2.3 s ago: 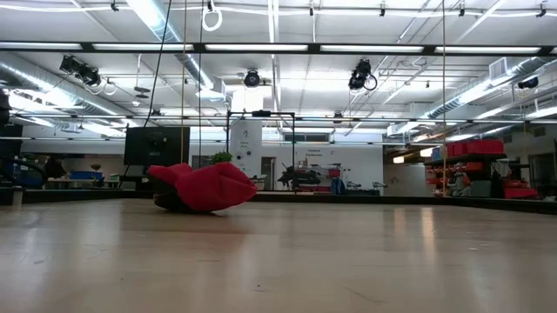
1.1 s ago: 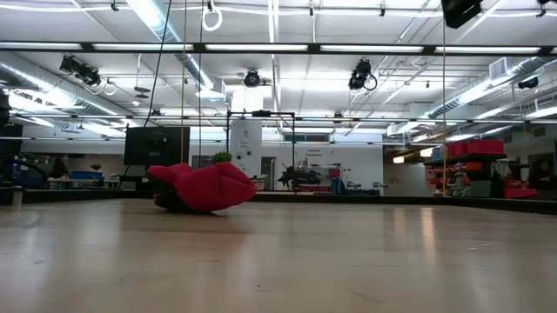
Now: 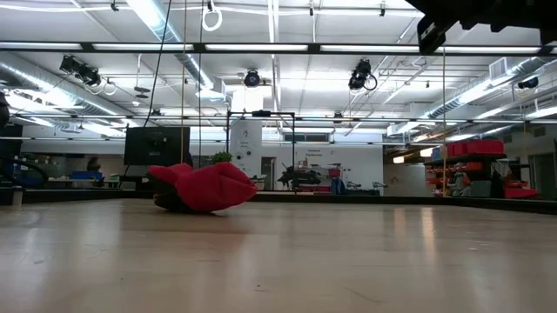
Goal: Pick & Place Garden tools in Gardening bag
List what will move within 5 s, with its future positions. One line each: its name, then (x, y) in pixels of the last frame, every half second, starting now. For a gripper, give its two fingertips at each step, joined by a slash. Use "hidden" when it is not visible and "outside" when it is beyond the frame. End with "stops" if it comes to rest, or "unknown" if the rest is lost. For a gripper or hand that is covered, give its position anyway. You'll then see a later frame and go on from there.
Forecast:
robot's left gripper: outside outside outside (220, 24)/(220, 24) (196, 60)/(196, 60) (183, 72)/(183, 71) (193, 76)/(193, 76) (172, 110)/(172, 110) (145, 136)/(145, 136) (135, 162)/(130, 160) (152, 163)/(138, 157)
robot's right gripper: outside outside outside outside outside stops

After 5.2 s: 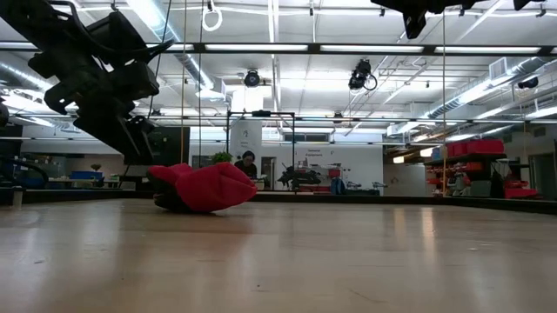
red and black gardening glove: (202, 187) (204, 187) (205, 188) (205, 187) (205, 187) (205, 187) (202, 179) (180, 136) (206, 63) (227, 39) (247, 16)
robot's left gripper: (152, 163)/(137, 157) (159, 175)/(144, 171) (165, 178)/(150, 173) (161, 176)/(151, 173) (157, 175)/(154, 173) (154, 174)/(153, 174) (171, 148)/(170, 148) (192, 96)/(192, 95) (220, 31)/(220, 31) outside outside

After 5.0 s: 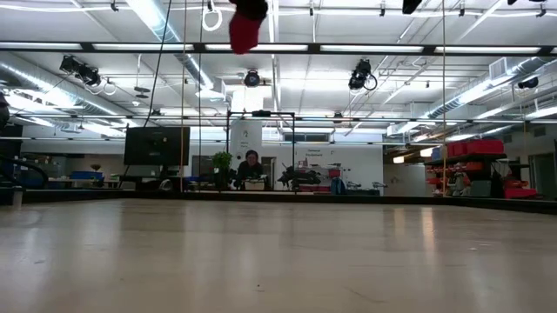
red and black gardening glove: (247, 16) (281, 13) (297, 12) stops

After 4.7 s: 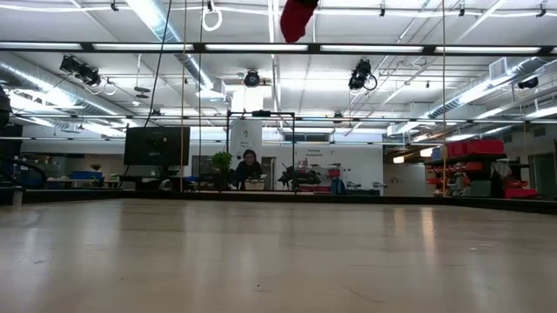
red and black gardening glove: (297, 12) (296, 12) (296, 12) (295, 12) (295, 12) (296, 12) (302, 14) (323, 13) (330, 14) (318, 15) (328, 12)

